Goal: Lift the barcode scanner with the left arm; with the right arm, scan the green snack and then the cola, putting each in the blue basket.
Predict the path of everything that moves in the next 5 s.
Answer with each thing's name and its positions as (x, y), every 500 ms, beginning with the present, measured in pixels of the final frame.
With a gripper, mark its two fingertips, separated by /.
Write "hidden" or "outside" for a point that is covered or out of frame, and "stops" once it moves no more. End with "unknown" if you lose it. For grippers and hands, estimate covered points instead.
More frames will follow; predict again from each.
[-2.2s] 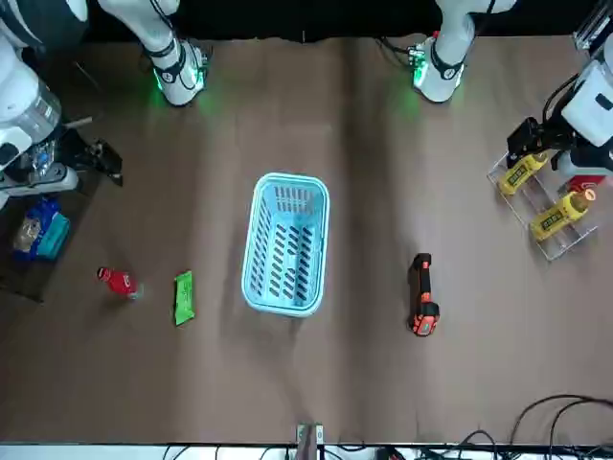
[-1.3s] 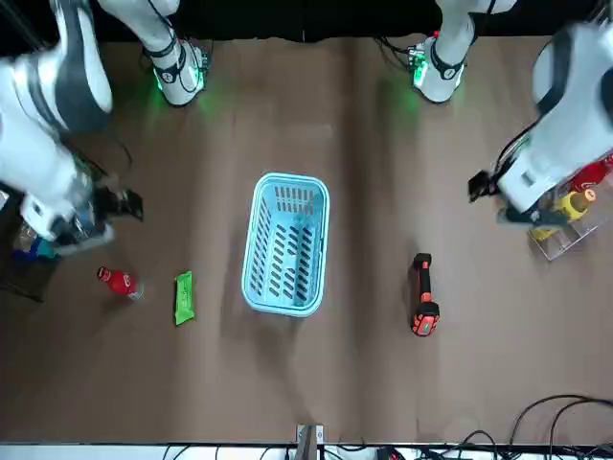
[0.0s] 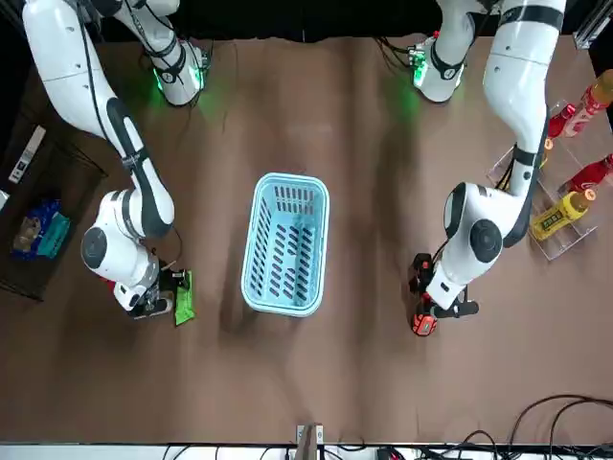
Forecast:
green snack packet: (184, 297) (182, 297) (181, 295) (193, 279) (211, 266) (234, 253) (255, 237) (276, 221) (294, 208) (289, 220) (284, 232)
black and orange barcode scanner: (424, 296) (424, 296) (424, 296) (427, 295) (434, 293) (430, 265) (403, 228) (366, 197) (335, 172) (347, 186) (358, 200)
left gripper: (190, 287)/(180, 277) (186, 286)/(181, 278) (184, 285)/(181, 277) (195, 270)/(194, 264) (213, 257)/(213, 251) (236, 245)/(236, 240) (257, 230)/(256, 224) (277, 211)/(276, 205) (294, 196)/(293, 191) (290, 209)/(289, 203) (285, 222)/(284, 216)
right gripper: (411, 287)/(430, 282) (410, 286)/(431, 283) (415, 285)/(430, 283) (416, 286)/(431, 283) (420, 285)/(434, 281) (413, 257)/(428, 252) (387, 221)/(399, 216) (350, 191)/(359, 187) (319, 167)/(326, 163) (330, 180)/(339, 176) (341, 193)/(352, 189)

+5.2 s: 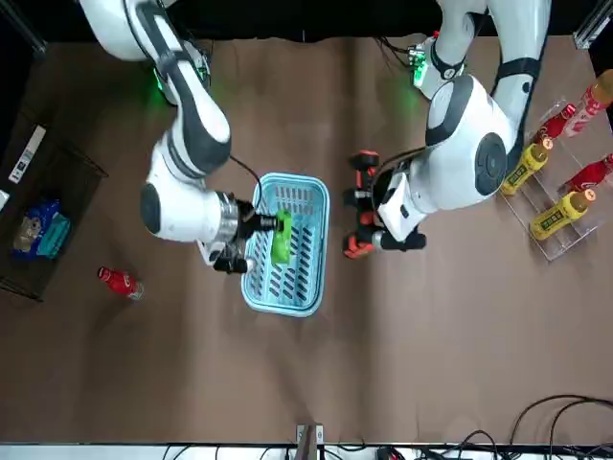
green snack packet: (282, 237) (289, 268) (288, 275) stops
red cola bottle: (120, 283) (120, 283) (120, 283) (120, 283) (120, 283) (120, 283) (120, 283) (120, 283) (120, 283) (144, 256) (168, 228)
black and orange barcode scanner: (363, 205) (405, 249) (422, 297) (428, 299) (430, 299) (411, 281) (377, 237) (354, 211) (337, 195) (335, 193) (333, 191)
left gripper: (284, 227)/(283, 221) (293, 257)/(292, 251) (293, 273)/(290, 262) (211, 265)/(209, 254) (137, 256)/(136, 246) (103, 271)/(101, 257) (110, 276)/(113, 260) (109, 279)/(114, 263) (106, 278)/(110, 268) (128, 252)/(133, 242) (149, 227)/(155, 216)
right gripper: (346, 198)/(357, 195) (390, 244)/(403, 240) (406, 288)/(421, 285) (415, 289)/(430, 286) (417, 288)/(432, 285) (396, 274)/(408, 270) (362, 233)/(371, 228) (339, 209)/(346, 204) (322, 191)/(329, 187) stops

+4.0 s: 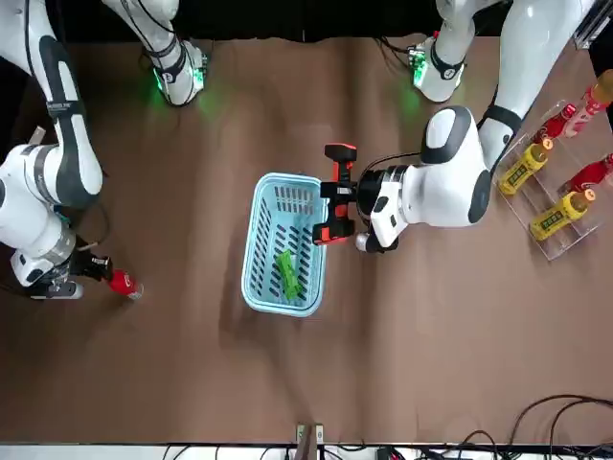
red cola bottle: (120, 283) (144, 256) (168, 228) (202, 209) (244, 194) (272, 184) (272, 185) (276, 194) (286, 217) (295, 233) (294, 231)
black and orange barcode scanner: (337, 195) (335, 193) (333, 191) (329, 180) (322, 165) (318, 157) (318, 163) (334, 184) (385, 235) (431, 277) (432, 297)
left gripper: (106, 278)/(110, 268) (128, 252)/(133, 242) (149, 227)/(155, 216) (183, 206)/(190, 195) (226, 190)/(234, 178) (254, 179)/(263, 167) (253, 180)/(263, 168) (259, 187)/(269, 177) (278, 207)/(289, 200) (291, 221)/(303, 216) (290, 218)/(302, 215)
right gripper: (322, 191)/(329, 187) (321, 190)/(327, 185) (319, 188)/(325, 184) (315, 179)/(321, 174) (307, 163)/(314, 159) (303, 156)/(310, 152) (303, 161)/(310, 157) (319, 180)/(327, 177) (371, 232)/(381, 228) (416, 274)/(429, 271) (420, 290)/(437, 287)

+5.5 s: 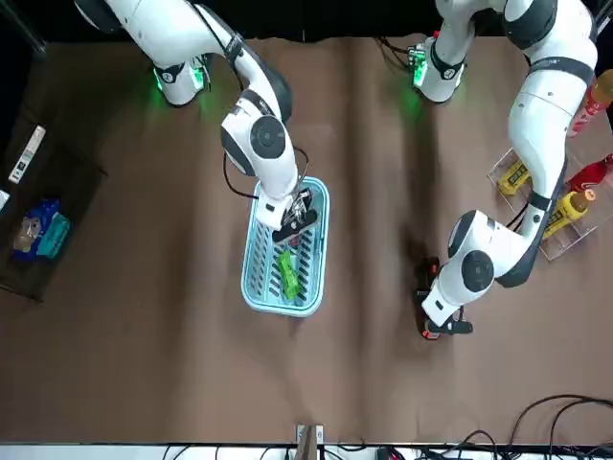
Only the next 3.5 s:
left gripper: (288, 217)/(307, 214) (288, 212)/(307, 207) (233, 250)/(241, 238) (199, 256)/(204, 242) (163, 247)/(164, 231) (115, 223)/(112, 204) (114, 193)/(111, 172) (110, 185)/(107, 164)
right gripper: (417, 295)/(441, 290) (429, 293)/(450, 289) (453, 284)/(460, 270) (476, 225)/(476, 204) (478, 193)/(478, 171) (478, 189)/(477, 167) (480, 186)/(479, 164) (482, 184)/(482, 162)

